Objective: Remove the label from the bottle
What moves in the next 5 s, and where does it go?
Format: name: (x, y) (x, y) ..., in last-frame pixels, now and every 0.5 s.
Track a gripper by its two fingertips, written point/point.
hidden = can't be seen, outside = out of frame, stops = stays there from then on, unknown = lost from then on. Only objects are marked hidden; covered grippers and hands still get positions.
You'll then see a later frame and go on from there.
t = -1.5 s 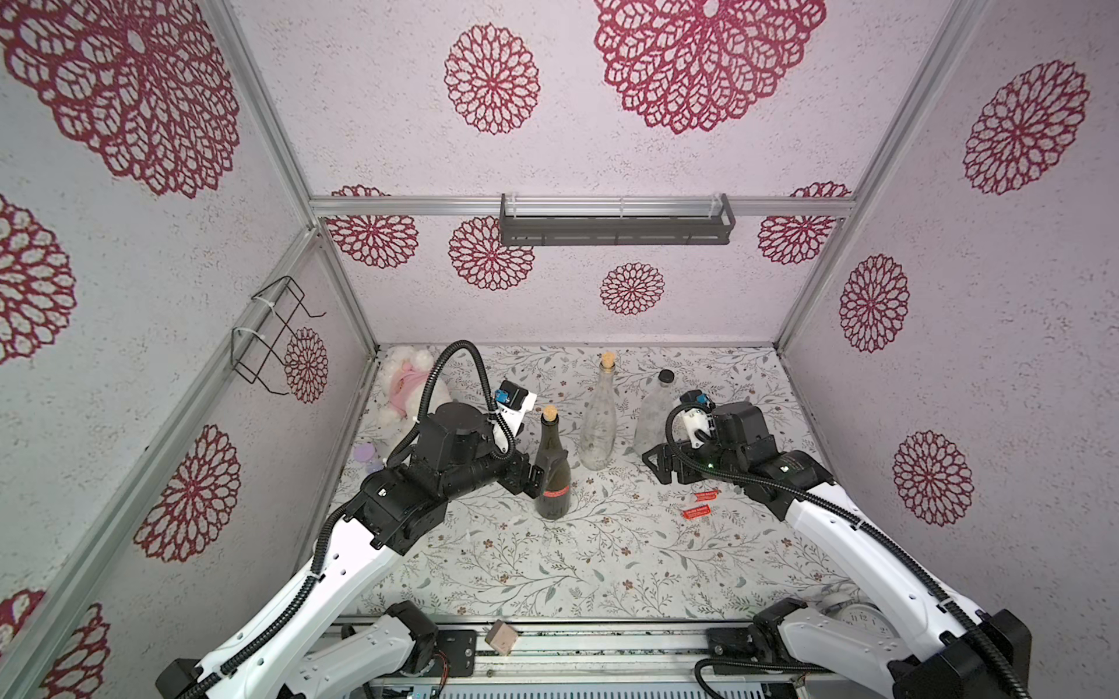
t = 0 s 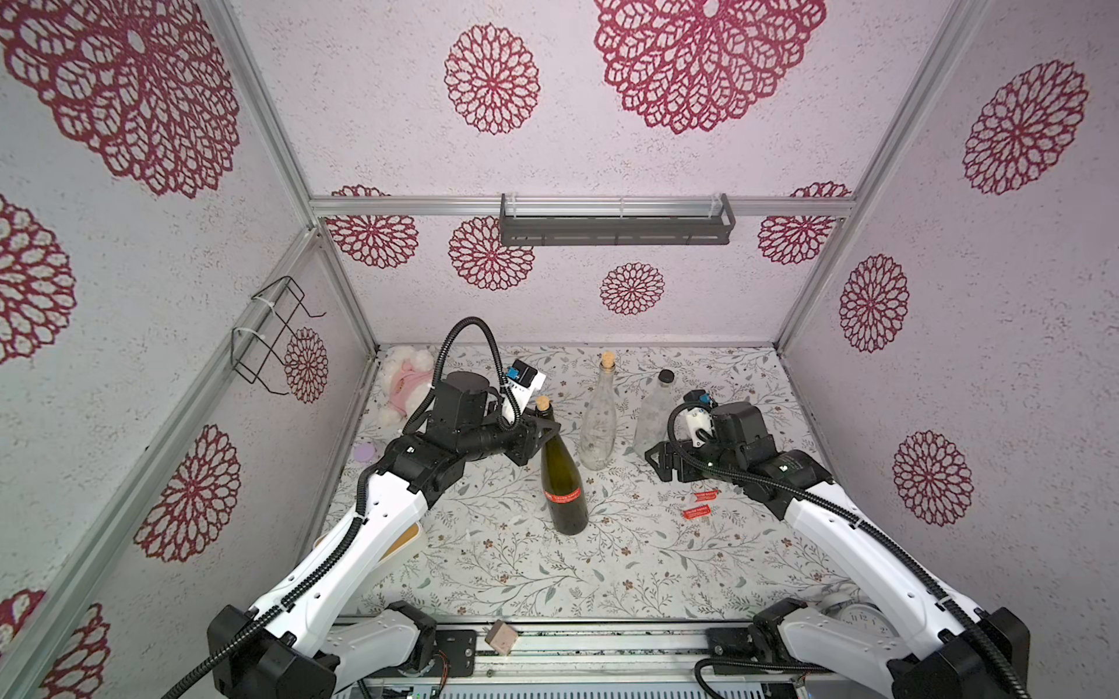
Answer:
red label: (563, 496) (547, 487) (549, 479) (554, 479) (554, 479) (554, 479) (554, 479) (556, 480) (560, 482) stops
robot's left gripper: (548, 420)/(559, 428) (540, 417)/(554, 424) (541, 416)/(558, 420) (540, 419)/(560, 421) (532, 413)/(581, 419) (534, 411)/(577, 439) (537, 412)/(569, 436) (548, 409)/(568, 426) (552, 406)/(563, 415) (545, 416)/(559, 422) (529, 431)/(546, 432)
robot's right gripper: (646, 456)/(685, 451) (647, 456)/(685, 450) (646, 457)/(684, 450) (642, 460)/(679, 451) (640, 458)/(678, 449) (652, 462)/(687, 453) (655, 468)/(690, 463) (654, 467)/(689, 463) (653, 465)/(686, 461) (629, 467)/(659, 458) (578, 493)/(604, 477)

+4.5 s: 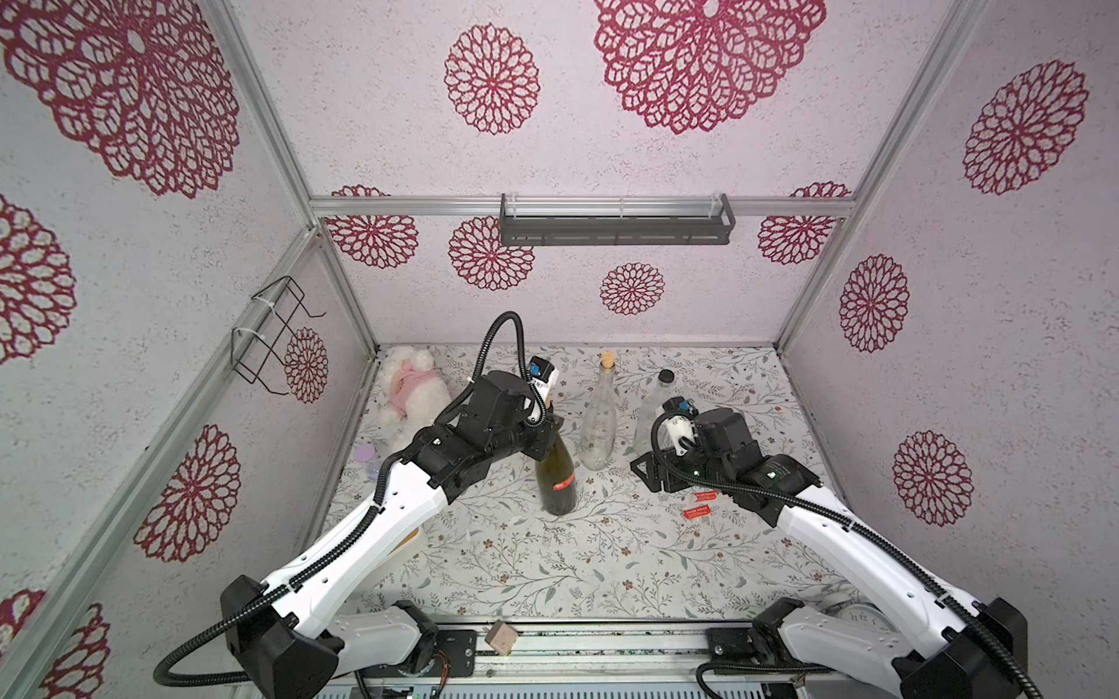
robot's left gripper: (546, 415)/(561, 421) (529, 430)/(546, 432) stops
robot's right gripper: (632, 466)/(662, 458) (581, 491)/(607, 476) (560, 504)/(584, 490) (550, 497)/(570, 488) (548, 492)/(563, 486) (549, 492)/(560, 488) (553, 490)/(557, 489) (560, 490)/(562, 490) (566, 491)/(568, 491) (563, 495)/(576, 490) (557, 490)/(569, 485)

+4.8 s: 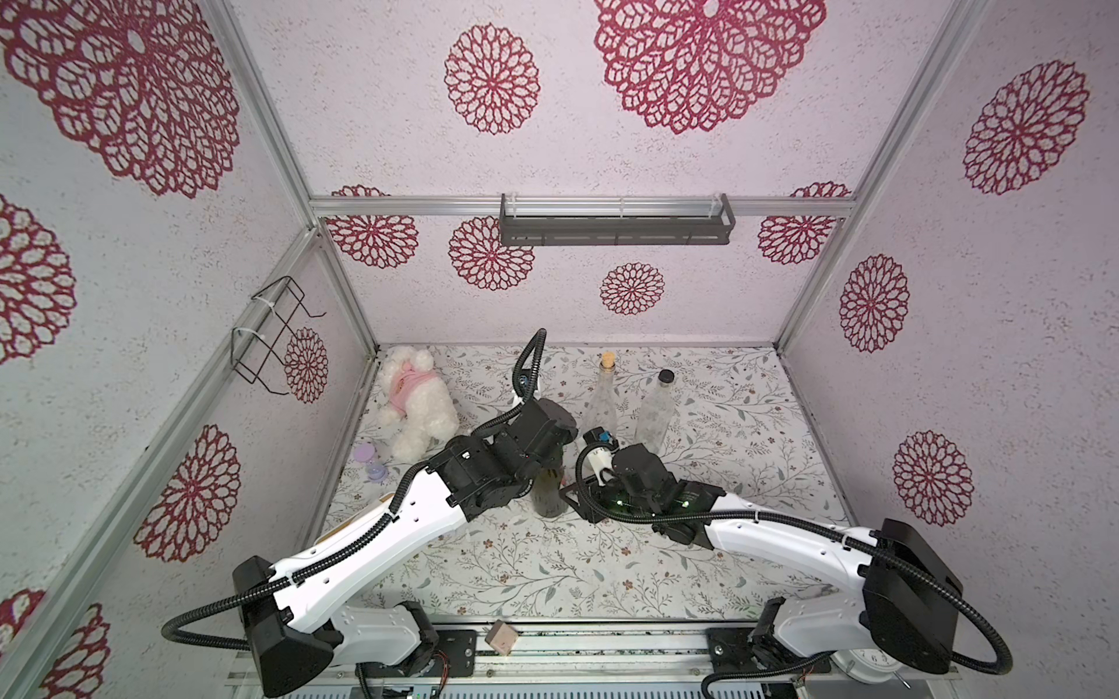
robot's right gripper: (560, 492)/(573, 487) (556, 490)/(569, 484) (554, 490)/(564, 485) (557, 488)/(561, 486) (556, 489)/(561, 487) (559, 488)/(561, 487) (566, 488)/(568, 487) (571, 487)/(572, 486) (578, 488)/(580, 487) (586, 485)/(587, 485) (589, 478)/(590, 478)

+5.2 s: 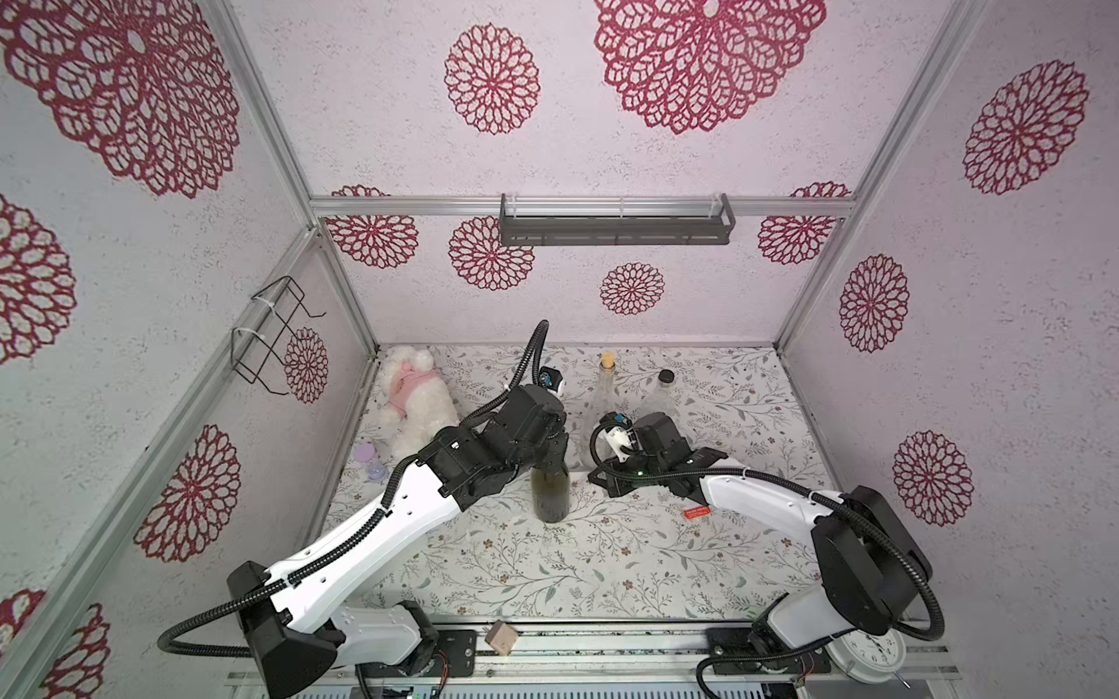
red label: (579, 477) (582, 475) (587, 473) (598, 473) (608, 475) hidden hidden hidden hidden hidden (666, 538)
robot's right gripper: (590, 477)/(591, 477) (595, 474)/(596, 474) (598, 470)/(600, 470) (604, 469)/(606, 469) (633, 491)/(635, 491) (664, 550)/(666, 550) (655, 552)/(657, 552) (647, 548)/(661, 548) (645, 545)/(664, 544) (654, 536)/(674, 536) (663, 528)/(684, 528)

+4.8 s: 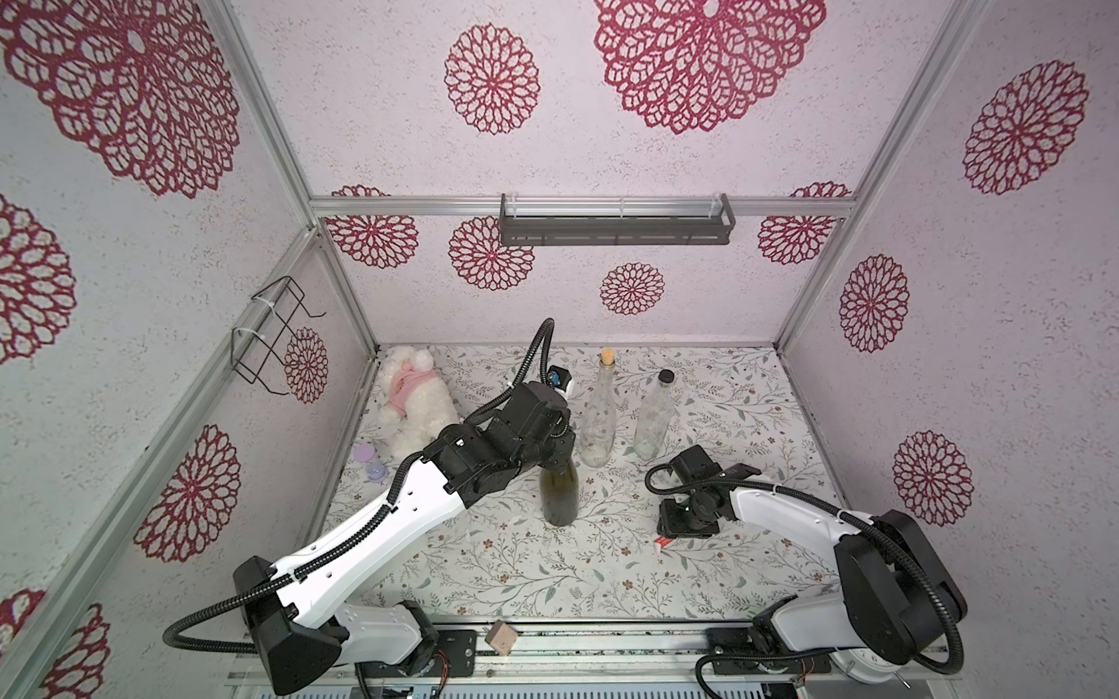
dark green wine bottle: (558, 472) (548, 452) (540, 432) stops
robot's left gripper: (555, 428)/(570, 434) (539, 410)/(555, 415) (536, 386)/(552, 390) (536, 382)/(551, 386) (528, 358)/(568, 367) (460, 316)/(517, 323) (383, 376)/(435, 366) (391, 392)/(440, 383) (372, 423)/(423, 410) (384, 452)/(430, 441) (388, 441)/(432, 432)
robot's right gripper: (659, 531)/(680, 531) (666, 519)/(687, 519) (671, 516)/(693, 517) (675, 515)/(696, 516) (677, 509)/(699, 510) (696, 443)/(723, 447) (714, 408)/(759, 420) (714, 405)/(757, 415) (691, 408)/(734, 411) (697, 429)/(741, 430) (703, 442)/(747, 443)

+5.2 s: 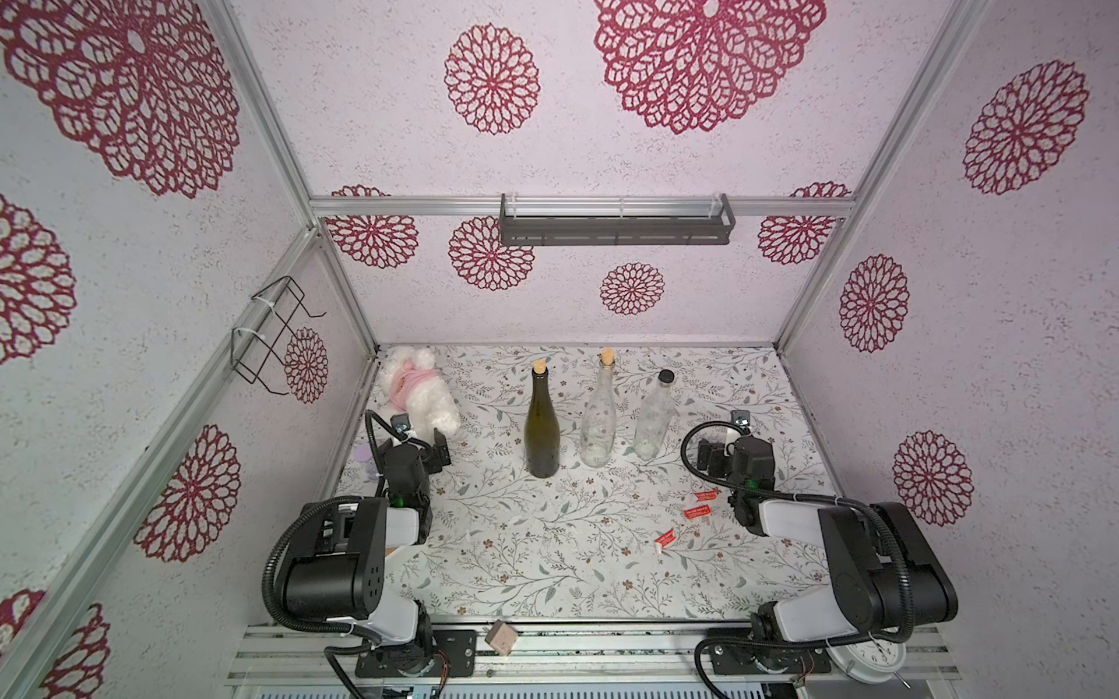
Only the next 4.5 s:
robot's right gripper: (705, 441)/(749, 442) (706, 443)/(750, 445) (728, 433)/(774, 440) (720, 442)/(764, 447) (720, 441)/(765, 445) (723, 460)/(768, 464) (719, 438)/(764, 442) (718, 441)/(763, 444) stops

